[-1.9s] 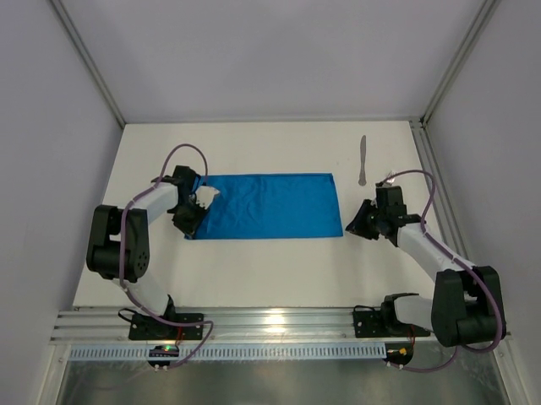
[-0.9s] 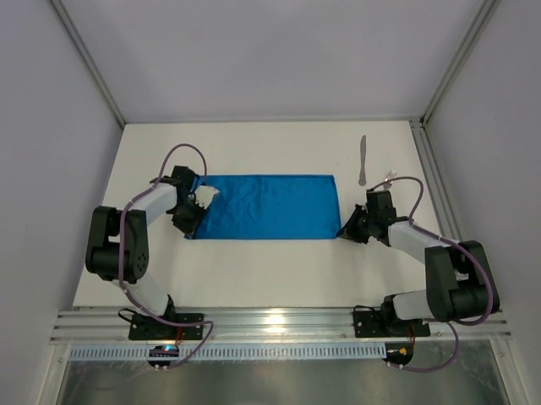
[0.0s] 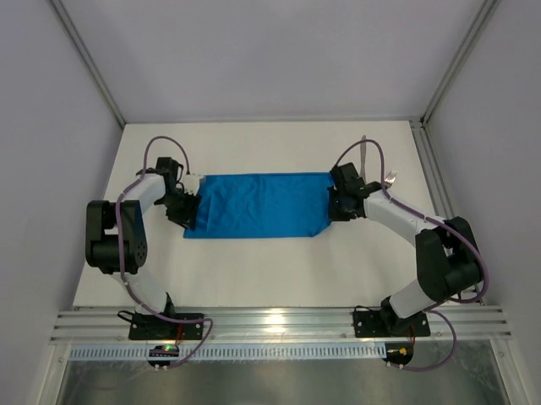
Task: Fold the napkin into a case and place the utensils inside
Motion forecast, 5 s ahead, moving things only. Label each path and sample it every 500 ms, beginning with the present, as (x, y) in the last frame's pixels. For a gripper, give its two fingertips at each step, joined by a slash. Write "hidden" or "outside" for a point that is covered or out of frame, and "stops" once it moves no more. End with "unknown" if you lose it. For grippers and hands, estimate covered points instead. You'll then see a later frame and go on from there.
blue cloth napkin: (260, 206) (276, 211) (263, 211) (254, 211) (245, 211) (241, 211) (241, 211) (241, 211) (241, 211) (241, 213) (244, 217)
robot's left gripper: (189, 227)/(195, 229) (193, 215)/(199, 217) (203, 217)/(204, 217) (205, 218)/(206, 218) (205, 218)/(205, 218) (205, 218)/(205, 218) (189, 215)/(193, 215) (190, 223)/(199, 225) (201, 233)/(202, 234) (203, 236)/(203, 236) (207, 239)/(207, 239)
robot's right gripper: (332, 219)/(332, 219) (356, 229)/(356, 229) (305, 207)/(305, 207) (229, 224)/(229, 224) (210, 227)/(210, 227) (211, 235)/(211, 235) (202, 234)/(215, 226) (280, 174)/(287, 175) (270, 179)/(279, 183) (272, 181)/(273, 181) (283, 192)/(283, 192)

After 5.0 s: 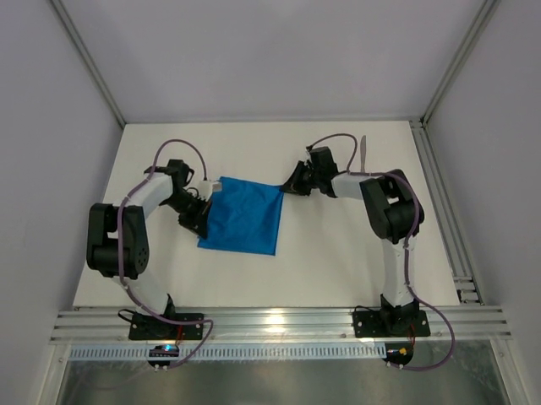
blue cloth napkin: (243, 216) (258, 227) (264, 231) (264, 231) (264, 231) (263, 230) (262, 232) (260, 233) (257, 234) (255, 236) (254, 237)
robot's left gripper: (207, 238)/(207, 238) (202, 236)/(205, 237) (204, 236)/(208, 237) (208, 221)/(214, 223) (214, 224)/(217, 225) (217, 223)/(217, 223) (214, 223)/(214, 223) (209, 236)/(209, 236) (208, 233)/(208, 234) (205, 238)/(205, 238) (200, 240)/(205, 244)
robot's right gripper: (281, 190)/(281, 190) (298, 206)/(298, 206) (321, 229)/(333, 234) (305, 207)/(310, 207) (304, 203)/(307, 203) (310, 201)/(310, 201) (309, 199)/(309, 199) (309, 200)/(310, 200) (306, 215)/(313, 215) (304, 217)/(311, 218) (302, 211)/(306, 211)

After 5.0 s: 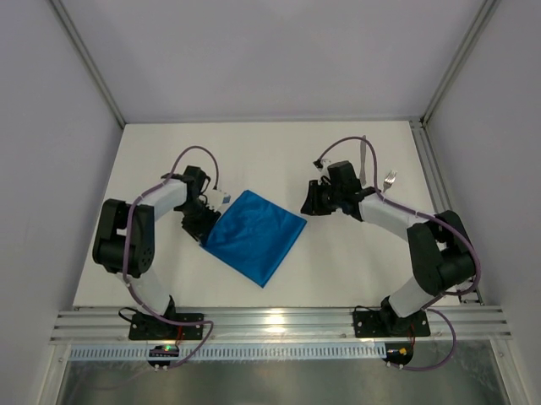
robot's left gripper: (200, 240)/(205, 244) (203, 230)/(206, 233) (208, 245)/(211, 247) (210, 234)/(213, 236) (209, 235)/(212, 237) (210, 236)/(212, 238) (210, 236)/(212, 237) (210, 235)/(212, 237) (210, 235)/(212, 237) (209, 234)/(212, 237) (227, 177)/(234, 184)
robot's right gripper: (302, 211)/(306, 211) (294, 222)/(294, 222) (296, 228)/(296, 228) (294, 220)/(294, 220) (257, 266)/(257, 266) (261, 273)/(261, 273) (281, 241)/(281, 241) (298, 234)/(298, 234) (302, 215)/(302, 215) (306, 220)/(306, 220) (301, 184)/(301, 184)

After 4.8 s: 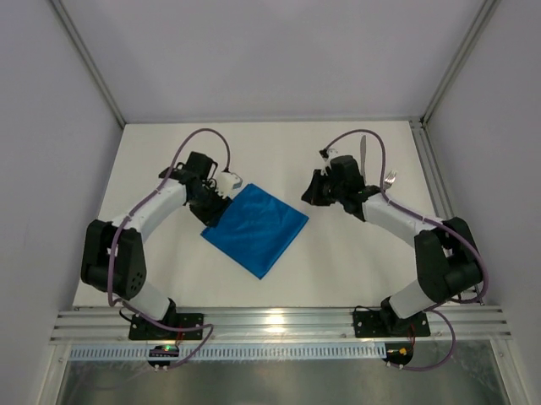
robot's left gripper: (209, 218)/(217, 226) (245, 175)/(251, 180) (251, 182)/(254, 185) (254, 187)/(256, 189) (253, 186)/(256, 188) (252, 185)/(253, 186) (252, 190)/(252, 190) (252, 183)/(252, 183) (224, 204)/(226, 205) (220, 211)/(222, 212) (221, 210)/(223, 211)
robot's right gripper: (303, 199)/(303, 199) (302, 193)/(302, 193) (303, 204)/(303, 204) (303, 204)/(303, 204) (303, 204)/(303, 204) (303, 205)/(303, 205) (302, 205)/(302, 205) (280, 188)/(284, 187) (256, 186)/(261, 186) (252, 186)/(255, 186) (248, 187)/(249, 187)

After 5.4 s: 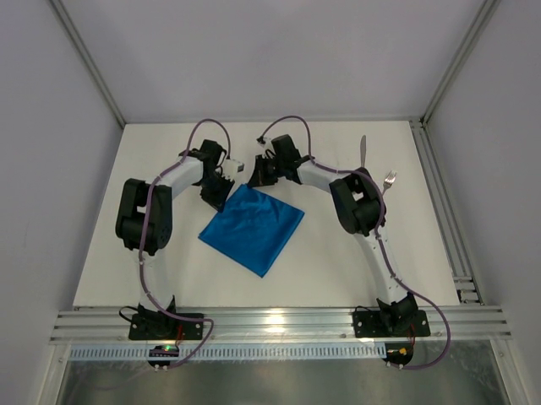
robot's left gripper: (221, 210)/(223, 211) (219, 209)/(220, 210) (212, 205)/(214, 206) (209, 212)/(211, 213) (207, 225)/(210, 226) (210, 226)/(212, 227) (213, 237)/(215, 238) (213, 237)/(214, 238) (210, 243)/(211, 244) stops
robot's right gripper: (248, 187)/(248, 187) (245, 186)/(245, 186) (246, 205)/(246, 205) (249, 242)/(249, 242) (255, 260)/(255, 260) (257, 265)/(257, 265) (258, 268)/(260, 265) (257, 263)/(260, 254) (282, 236)/(282, 236) (295, 224)/(295, 224) (297, 226)/(305, 228)

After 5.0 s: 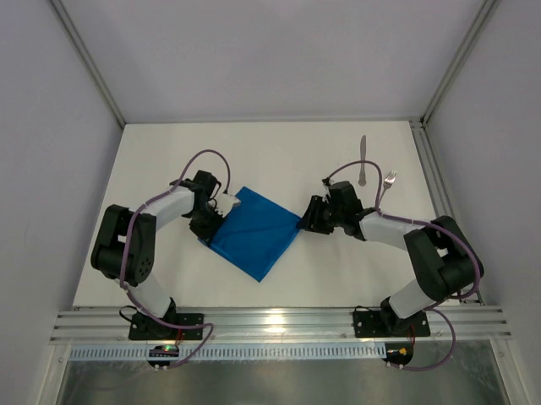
robot's left gripper: (209, 243)/(210, 244) (209, 243)/(209, 244) (208, 243)/(208, 243) (208, 243)/(208, 243) (208, 243)/(208, 243) (208, 243)/(208, 243) (207, 239)/(210, 242) (201, 230)/(207, 235) (199, 235)/(203, 239) (201, 237)/(202, 237) (197, 234)/(202, 238)
robot's right gripper: (297, 226)/(305, 228) (301, 226)/(301, 226) (300, 221)/(300, 221) (304, 222)/(306, 223) (303, 221)/(307, 222) (302, 220)/(302, 220) (299, 216)/(307, 214) (262, 271)/(266, 262) (263, 274)/(265, 270) (263, 271)/(263, 271) (258, 270)/(259, 270)

